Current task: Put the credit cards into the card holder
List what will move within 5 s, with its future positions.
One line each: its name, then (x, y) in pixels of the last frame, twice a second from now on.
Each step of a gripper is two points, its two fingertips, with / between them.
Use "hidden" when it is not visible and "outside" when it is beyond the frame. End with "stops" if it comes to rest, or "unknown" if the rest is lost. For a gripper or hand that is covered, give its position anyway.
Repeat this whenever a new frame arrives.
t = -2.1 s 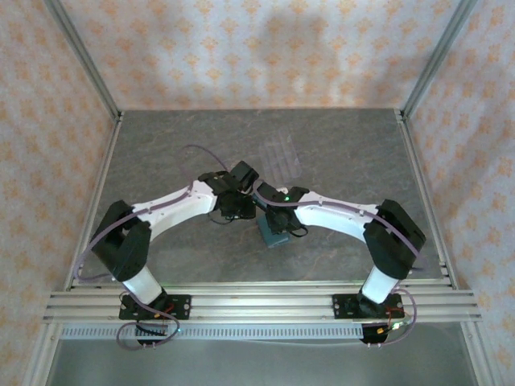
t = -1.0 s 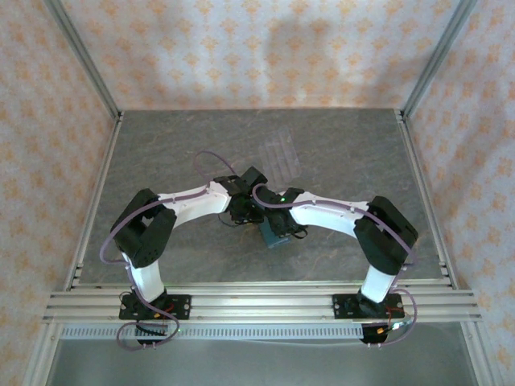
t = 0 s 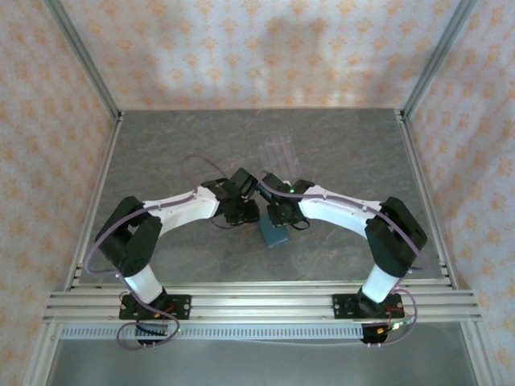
robot's left gripper: (250, 219)/(256, 218) (244, 226)/(250, 225) (246, 228)/(252, 227) (243, 230)/(249, 229) (240, 230)/(246, 229) (237, 230)/(243, 229) (247, 228)/(254, 227) (258, 227)/(265, 226) stops
robot's right gripper: (281, 218)/(287, 217) (278, 215)/(282, 214) (274, 218)/(282, 216) (277, 217)/(284, 215) (276, 222)/(282, 220) (281, 219)/(284, 218) (284, 218)/(284, 218) (288, 221)/(288, 221) (282, 223)/(282, 223) stops

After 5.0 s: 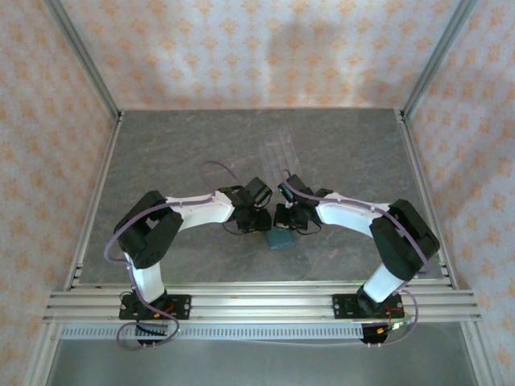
teal card holder: (279, 231) (279, 231) (279, 231) (279, 233) (279, 235) (279, 236) (279, 236) (279, 236) (277, 241) (275, 246) (260, 243)
robot's left gripper: (261, 229)/(268, 228) (261, 229)/(268, 228) (261, 229)/(268, 228) (261, 229)/(268, 228) (263, 229)/(270, 228) (264, 229)/(270, 228) (264, 229)/(271, 228) (263, 230)/(270, 228) (261, 230)/(269, 227) (245, 231)/(253, 228) (238, 239)/(247, 237)
robot's right gripper: (279, 224)/(279, 224) (278, 225)/(278, 225) (278, 225)/(278, 225) (278, 226)/(278, 226) (279, 230)/(279, 230) (280, 231)/(280, 231) (280, 231)/(280, 231) (281, 231)/(281, 231) (281, 232)/(281, 232) (277, 240)/(277, 240) (257, 237)/(257, 237)

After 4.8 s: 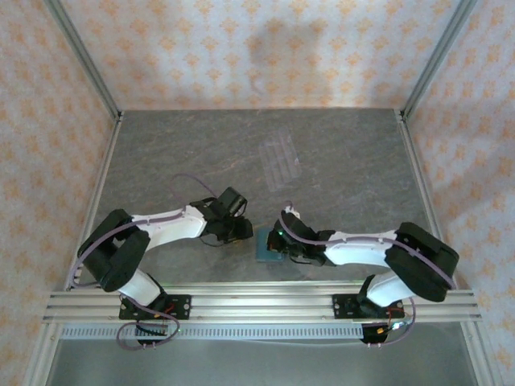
teal card holder: (270, 244) (245, 240) (245, 240) (245, 240) (245, 241) (243, 242) (241, 244) (240, 247) (240, 248) stops
robot's left gripper: (241, 236)/(250, 234) (230, 238)/(238, 236) (230, 240)/(237, 239) (231, 241)/(238, 239) (231, 241)/(238, 240) (231, 241)/(237, 239) (223, 232)/(227, 230) (222, 243)/(224, 242) (223, 244)/(225, 243) (226, 244)/(228, 243) (223, 247)/(225, 246)
robot's right gripper: (270, 239)/(270, 239) (244, 233)/(244, 233) (244, 235)/(244, 235) (243, 235)/(243, 235) (243, 235)/(243, 235) (244, 234)/(244, 234) (240, 241)/(240, 241) (239, 241)/(239, 241) (241, 242)/(241, 242) (241, 249)/(241, 249) (242, 249)/(242, 249)

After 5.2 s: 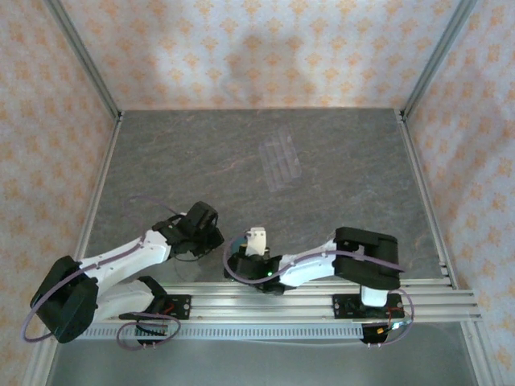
teal card holder: (243, 251) (254, 234) (252, 232) stops
robot's left gripper: (217, 242)/(220, 240) (216, 228)/(221, 226) (229, 221)/(234, 219) (230, 222)/(235, 220) (229, 219)/(234, 217) (228, 222)/(233, 220) (227, 222)/(231, 220) (227, 227)/(232, 225) (229, 233)/(232, 231) (232, 231)/(235, 230) (233, 232)/(235, 231)
robot's right gripper: (246, 246)/(246, 246) (254, 219)/(254, 219) (247, 227)/(252, 225) (246, 221)/(249, 220) (248, 227)/(252, 226) (247, 229)/(252, 228) (251, 229)/(254, 227) (251, 229)/(251, 229) stops

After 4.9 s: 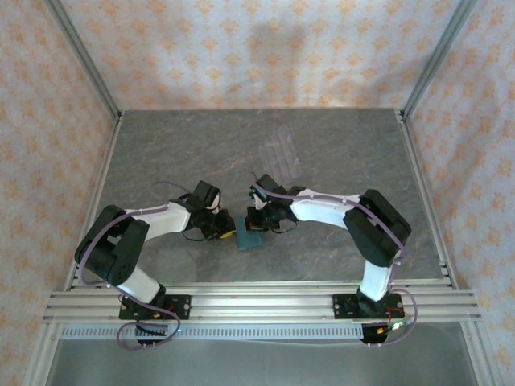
robot's right gripper: (248, 229)/(248, 229) (247, 229)/(247, 229) (248, 230)/(248, 230) (248, 231)/(248, 231) (248, 230)/(248, 230) (244, 225)/(244, 225) (247, 227)/(247, 227) (246, 209)/(253, 209) (251, 229)/(260, 227) (246, 229)/(254, 226) (248, 228)/(254, 226)

